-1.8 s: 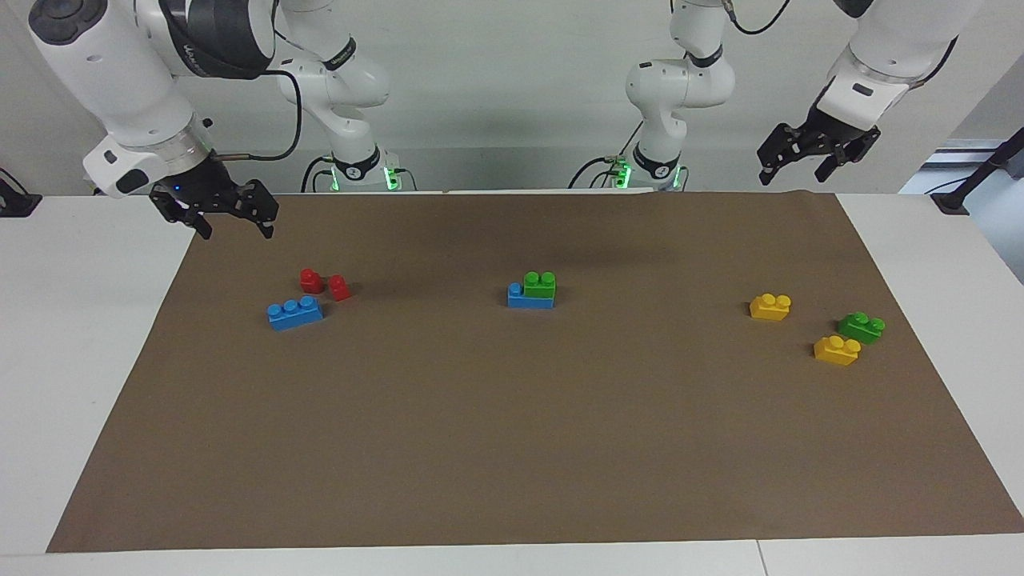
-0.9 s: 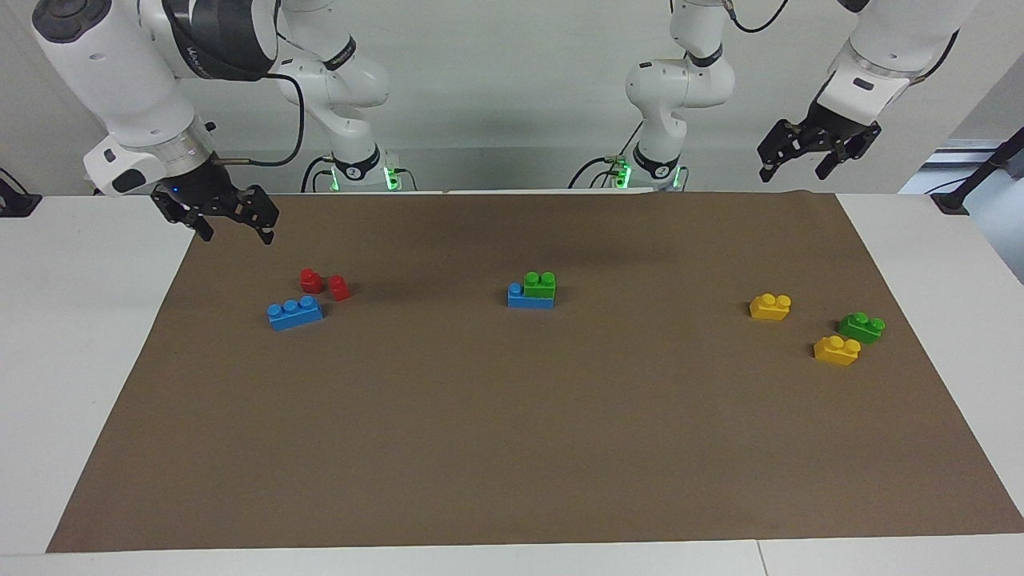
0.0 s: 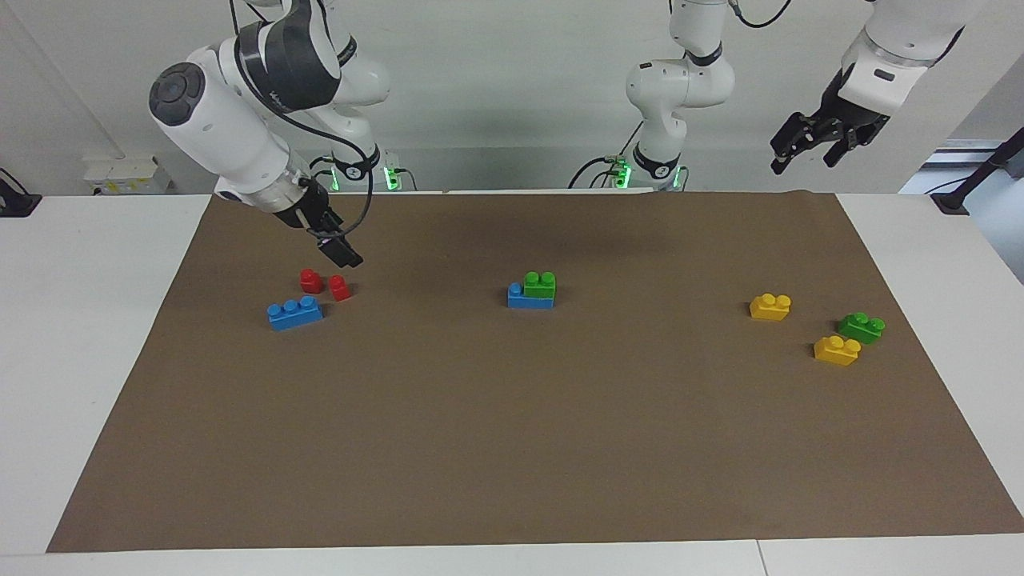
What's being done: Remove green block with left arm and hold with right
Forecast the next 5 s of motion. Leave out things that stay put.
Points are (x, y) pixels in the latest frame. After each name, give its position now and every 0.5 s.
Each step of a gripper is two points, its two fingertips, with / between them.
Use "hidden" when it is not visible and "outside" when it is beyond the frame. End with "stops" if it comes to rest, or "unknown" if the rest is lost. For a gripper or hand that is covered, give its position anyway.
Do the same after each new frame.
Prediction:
robot's left gripper: (780, 169)/(828, 162) (763, 176)/(803, 158) (718, 191)/(743, 163) (672, 216)/(675, 181) (634, 250)/(628, 215) (597, 291)/(586, 256) (585, 307)/(571, 274) (564, 302)/(554, 269) (554, 294)/(544, 261) (542, 294)/(533, 262) (546, 296)/(536, 263)
robot's right gripper: (342, 227)/(360, 263) (408, 242)/(412, 281) (450, 250)/(448, 288) (472, 248)/(470, 282) (477, 249)/(475, 283) (485, 255)/(483, 288) (491, 259)/(490, 292) (502, 270)/(501, 303) (512, 275)/(513, 307) (515, 278)/(515, 310) (515, 283)/(515, 309)

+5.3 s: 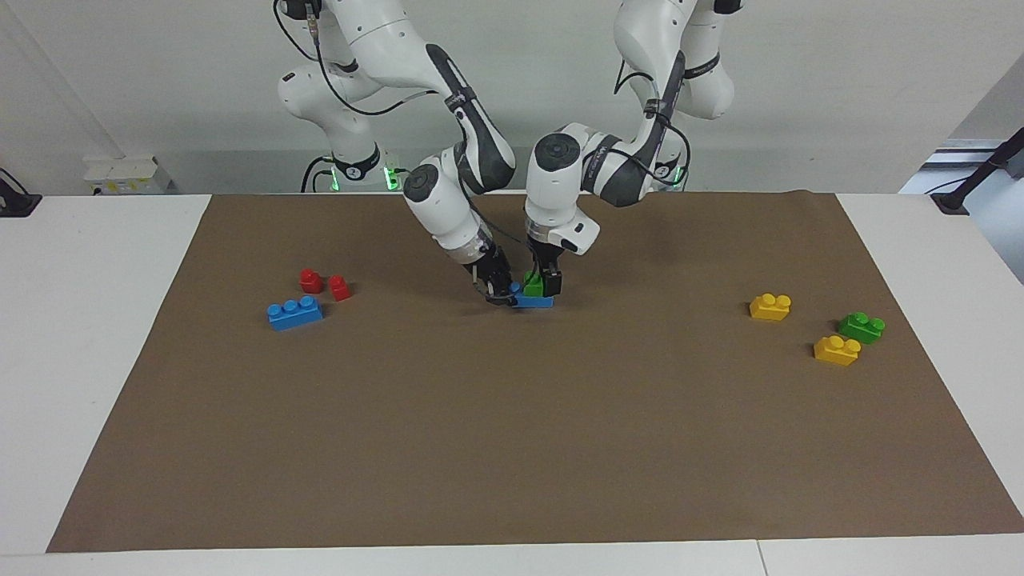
green block: (539, 285) (536, 284) (534, 283) (582, 275) (658, 262) (713, 262) (736, 283) (749, 309) (749, 332) (750, 343) (754, 346)
long blue block: (531, 298) (529, 298) (528, 298) (515, 300) (495, 305) (425, 317) (368, 331) (352, 334) stops
robot's left gripper: (547, 296)/(537, 263) (546, 295)/(538, 271) (545, 293)/(541, 281) (566, 282)/(561, 270) (674, 265)/(667, 253) (734, 274)/(732, 260) (751, 299)/(752, 286) (766, 323)/(767, 311) (761, 346)/(763, 334) (763, 357)/(766, 345) (765, 361)/(770, 347)
robot's right gripper: (515, 292)/(515, 304) (512, 295)/(512, 307) (512, 294)/(512, 306) (510, 297)/(511, 309) (489, 302)/(490, 315) (409, 316)/(410, 330) (346, 333)/(346, 347) (336, 336)/(335, 349) stops

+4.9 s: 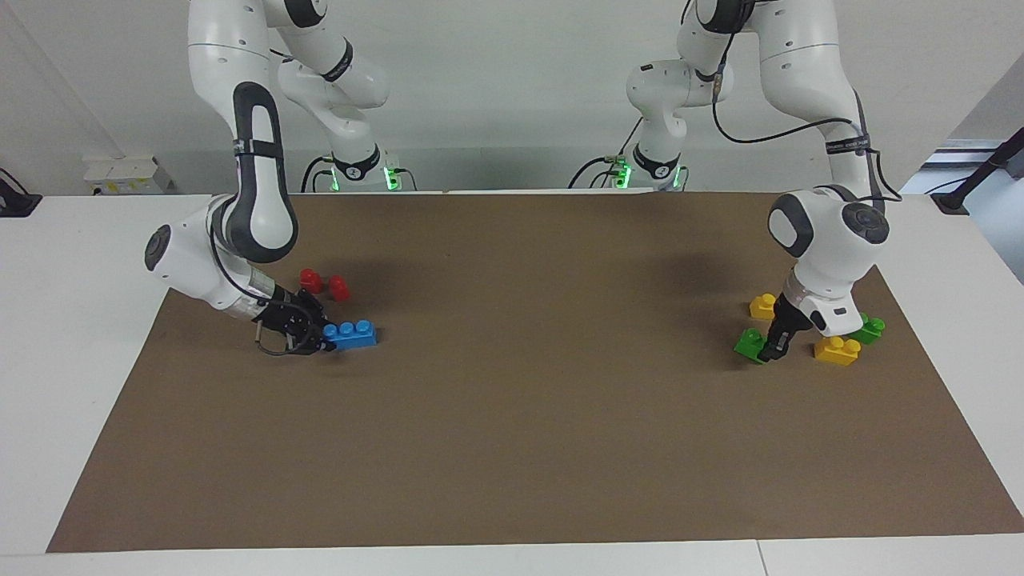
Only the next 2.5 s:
robot's left gripper: (766, 359)/(769, 348) (763, 370)/(774, 341) (772, 336)/(793, 308) (775, 273)/(817, 258) (778, 219)/(828, 212) (773, 199)/(824, 194)
robot's right gripper: (335, 332)/(334, 349) (323, 312)/(324, 345) (304, 270)/(315, 305) (289, 241)/(320, 265) (267, 217)/(319, 217) (252, 223)/(308, 221)

